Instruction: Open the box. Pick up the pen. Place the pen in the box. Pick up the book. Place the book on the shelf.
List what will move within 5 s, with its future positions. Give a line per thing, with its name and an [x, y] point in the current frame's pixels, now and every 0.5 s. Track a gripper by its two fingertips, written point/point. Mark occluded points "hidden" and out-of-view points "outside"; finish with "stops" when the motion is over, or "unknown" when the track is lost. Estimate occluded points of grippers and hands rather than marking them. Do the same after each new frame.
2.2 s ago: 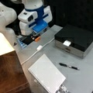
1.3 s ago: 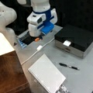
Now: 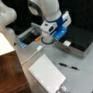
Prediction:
gripper: [56, 41]/[64, 33] [61, 43]/[69, 34] [64, 46]/[71, 36] [65, 49]/[72, 39] [66, 48]/[72, 37] [67, 48]/[72, 37] [67, 47]/[72, 37] [67, 47]/[72, 37] [68, 45]/[70, 40] [69, 43]/[70, 42] [68, 42]/[69, 41]

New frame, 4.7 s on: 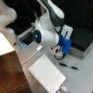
grey box with black lid: [75, 41] [75, 40] [75, 40] [75, 39] [75, 37] [76, 36] [76, 35] [77, 34] [77, 33] stops
gripper: [69, 43]/[70, 42] [68, 39]/[68, 38] [70, 36]/[70, 35] [73, 29]/[73, 28] [76, 21]/[76, 20] [79, 14]/[80, 13] [81, 10]/[81, 9] [84, 8]/[84, 7] [84, 7]/[85, 6] [84, 10]/[87, 1] [83, 11]/outside

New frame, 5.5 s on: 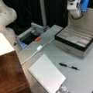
gripper: [83, 11]/outside [84, 13]/[88, 2] [83, 12]/[87, 1] [79, 11]/[82, 0] [74, 17]/[79, 6] [69, 23]/[75, 13] [65, 26]/[71, 17] [61, 31]/[67, 23] [60, 37]/[66, 29] [59, 42]/[64, 35] [62, 46]/[64, 39]

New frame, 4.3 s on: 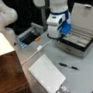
gripper: [59, 41]/[65, 33] [61, 45]/[65, 38] [66, 51]/[64, 43] [70, 52]/[65, 44] [70, 54]/[65, 46] [69, 59]/[64, 50] [71, 65]/[66, 56] [71, 70]/[67, 61] [71, 71]/[67, 62] [70, 71]/[67, 62] [70, 72]/[66, 63]

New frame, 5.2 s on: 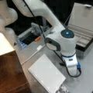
black pen: [69, 66] [69, 67] [68, 65] [67, 59] [66, 53] [67, 47] [69, 40] [71, 36] [73, 34] [73, 34] [73, 34]
gripper: [70, 72]/[67, 64] [69, 69]/[68, 67] [68, 67]/[68, 66] [67, 61]/[66, 59] [66, 54]/[66, 53] [66, 49]/[67, 47] [67, 41]/[68, 40] [69, 36]/[70, 35] [70, 34]/[71, 34] [72, 34]/[73, 33] [72, 34]/[73, 33]

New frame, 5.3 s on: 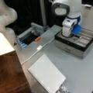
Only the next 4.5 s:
gripper: [72, 35]/[73, 34] [70, 37]/[74, 33] [69, 37]/[75, 31] [68, 37]/[74, 31] [66, 39]/[72, 33] [63, 41]/[68, 35] [58, 44]/[63, 39] [55, 46]/[59, 43] [52, 47]/[55, 46] [50, 49]/[52, 50]

